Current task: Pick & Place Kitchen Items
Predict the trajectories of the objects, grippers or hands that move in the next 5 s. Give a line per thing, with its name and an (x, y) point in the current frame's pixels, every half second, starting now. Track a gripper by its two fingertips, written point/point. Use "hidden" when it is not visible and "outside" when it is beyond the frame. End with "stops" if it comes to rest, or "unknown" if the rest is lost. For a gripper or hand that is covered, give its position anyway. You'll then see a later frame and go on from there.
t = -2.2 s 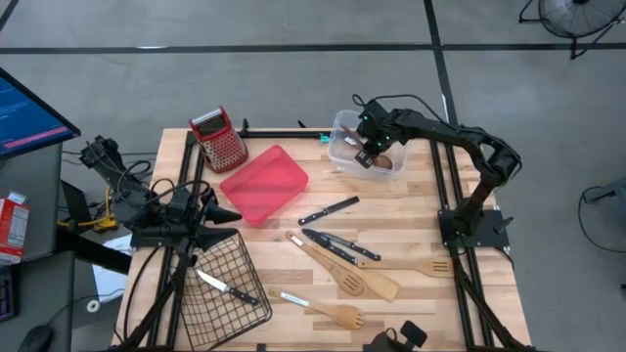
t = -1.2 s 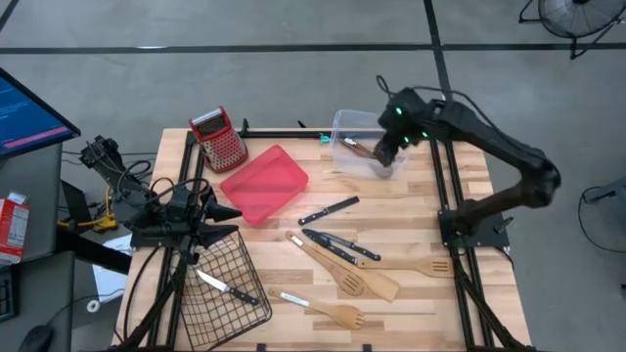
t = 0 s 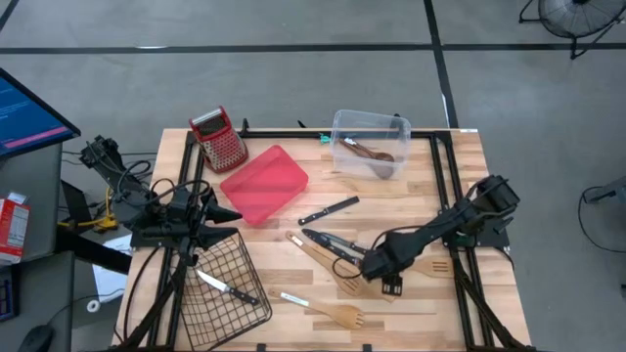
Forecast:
light wooden fork: (413, 266) (403, 266) (393, 267) (375, 245) (371, 219) (378, 217) (354, 216) (324, 216) (316, 220) (317, 224) (319, 226)
robot's left gripper: (241, 217)/(238, 229) (241, 217)/(238, 229) (241, 217)/(238, 229) (241, 217)/(238, 229) (241, 214)/(238, 226) (241, 214)/(238, 226) (243, 199)/(236, 212) (287, 167)/(284, 186) (308, 181)/(303, 197) (318, 186)/(310, 201) (324, 196)/(315, 208)
robot's right gripper: (391, 277)/(392, 261) (390, 272)/(390, 267) (381, 269)/(382, 264) (358, 236)/(358, 231) (383, 209)/(379, 203) (392, 207)/(386, 201) (357, 204)/(353, 198) (319, 203)/(316, 198) (314, 212)/(312, 207) (316, 215)/(313, 210) (317, 217)/(314, 212)

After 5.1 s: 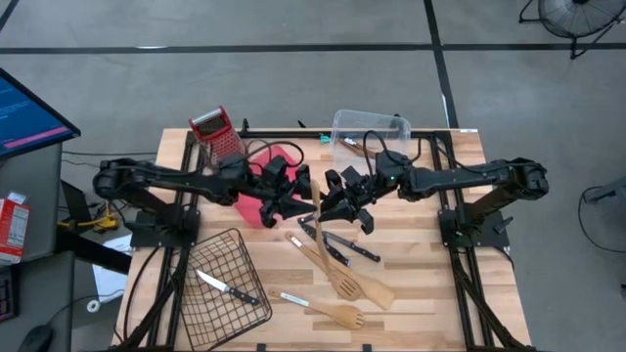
light wooden fork: (319, 227) (304, 205) (290, 184) (266, 170) (259, 171) (263, 180) stops
robot's left gripper: (326, 199)/(318, 209) (321, 205)/(321, 205) (295, 157)/(295, 157) (273, 130)/(273, 130) (284, 142)/(284, 143) (284, 144)/(288, 147) (283, 140)/(292, 150) (255, 136)/(261, 148) (234, 158)/(232, 174) (240, 164)/(237, 179) (240, 164)/(237, 179)
robot's right gripper: (318, 218)/(314, 213) (318, 219)/(315, 215) (355, 212)/(351, 208) (362, 200)/(360, 196) (351, 215)/(350, 212) (350, 216)/(348, 212) (353, 211)/(353, 208) (366, 222)/(367, 218) (366, 249)/(369, 237) (366, 256)/(369, 245) (365, 247)/(367, 243)

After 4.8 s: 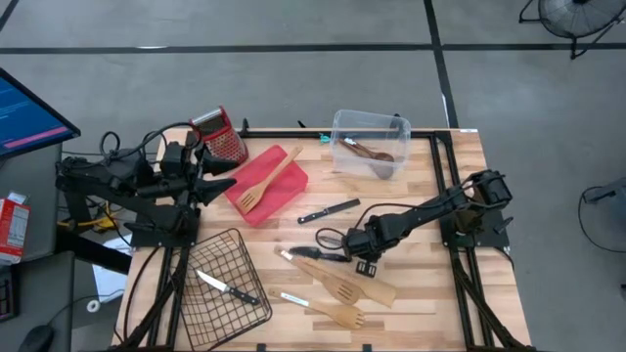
narrow black-handled knife: (350, 246) (339, 226) (370, 208) (396, 194) (408, 198) (419, 203) (408, 202) (368, 199) (339, 191) (328, 192) (323, 193)
robot's left gripper: (240, 164)/(237, 179) (240, 164)/(237, 179) (239, 164)/(237, 179) (239, 163)/(237, 178) (239, 162)/(237, 178) (240, 161)/(237, 175) (260, 171)/(255, 186) (275, 173)/(270, 188) (294, 162)/(294, 176) (314, 176)/(314, 193) (320, 182)/(319, 199)
robot's right gripper: (366, 252)/(367, 248) (355, 238)/(356, 235) (360, 218)/(359, 213) (392, 220)/(389, 214) (398, 225)/(394, 219) (405, 225)/(401, 219) (401, 225)/(397, 219) (363, 218)/(361, 212) (337, 202)/(336, 196) (328, 206)/(328, 201) (325, 205)/(325, 200)

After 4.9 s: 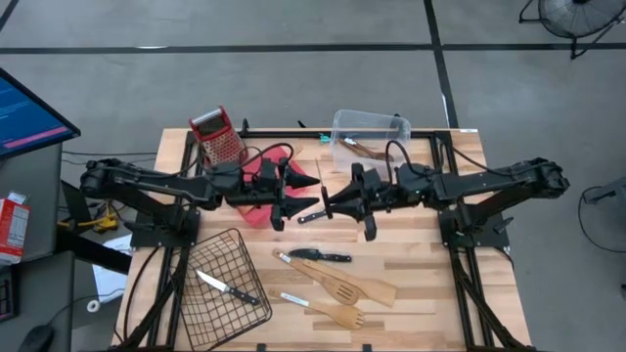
narrow black-handled knife: (324, 193) (320, 193) (320, 191) (320, 192) (319, 192) (309, 195) (271, 214) (246, 266) (223, 278) (220, 289) (218, 294)
robot's left gripper: (320, 182)/(320, 199) (325, 185)/(324, 202) (328, 192)/(327, 204) (329, 201)/(328, 203) (328, 202)/(328, 204) (321, 199)/(320, 201) (270, 221)/(270, 223) (244, 273)/(243, 275) (215, 279)/(213, 282) (212, 286)/(210, 289) (209, 282)/(208, 284)
robot's right gripper: (326, 206)/(325, 202) (322, 206)/(321, 202) (322, 206)/(322, 201) (322, 206)/(322, 202) (322, 206)/(322, 199) (329, 212)/(327, 200) (378, 224)/(370, 213) (374, 234)/(369, 224) (367, 238)/(363, 230) (364, 242)/(361, 234) (367, 249)/(363, 240)

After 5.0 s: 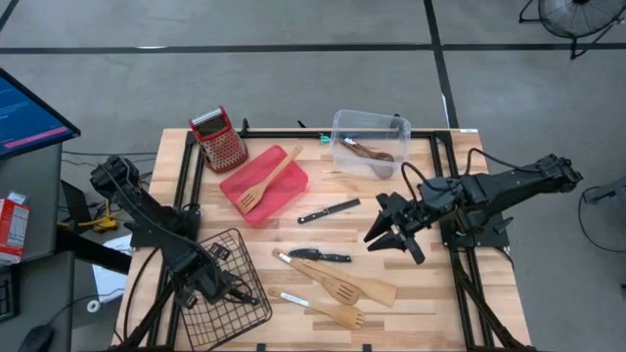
wide black-handled knife: (319, 255) (319, 255) (319, 255) (319, 255) (319, 255) (319, 255) (319, 255) (319, 249) (330, 221) (363, 184) (407, 168)
robot's left gripper: (209, 282)/(208, 284) (212, 283)/(210, 286) (214, 283)/(210, 287) (220, 281)/(213, 295) (240, 282)/(234, 296) (257, 234)/(251, 254) (259, 230)/(254, 252) (259, 230)/(254, 252) (259, 227)/(255, 248) (260, 205)/(261, 224) (262, 198)/(263, 216)
robot's right gripper: (367, 249)/(363, 240) (367, 250)/(364, 241) (367, 250)/(364, 241) (362, 239)/(361, 226) (347, 244)/(348, 229) (346, 262)/(345, 246) (344, 264)/(344, 248) (347, 255)/(347, 250) (345, 242)/(346, 237) (392, 206)/(389, 200) (426, 206)/(420, 198)

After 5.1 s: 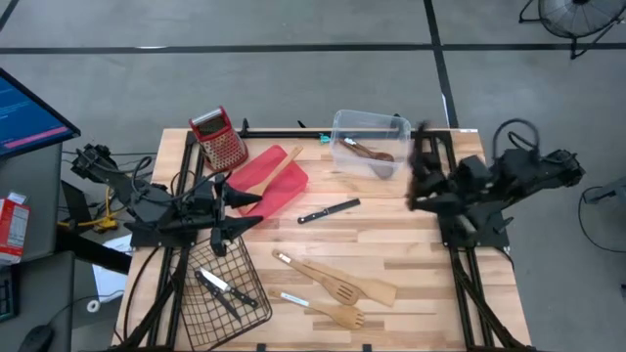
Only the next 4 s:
wide black-handled knife: (416, 165) (363, 152) (347, 136) (417, 159) (388, 163) (321, 173) (309, 174) (305, 171) (301, 168)
robot's left gripper: (262, 199)/(263, 216) (262, 199)/(263, 216) (260, 192)/(262, 208) (261, 187)/(262, 202) (258, 175)/(255, 197) (307, 171)/(307, 192) (320, 176)/(319, 199) (323, 179)/(323, 191) (323, 182)/(323, 187)
robot's right gripper: (411, 204)/(407, 197) (367, 165)/(370, 159) (355, 146)/(359, 140) (399, 185)/(395, 177) (380, 196)/(377, 188) (324, 199)/(323, 192) (322, 197)/(321, 190) (319, 199)/(318, 192) (319, 198)/(318, 184)

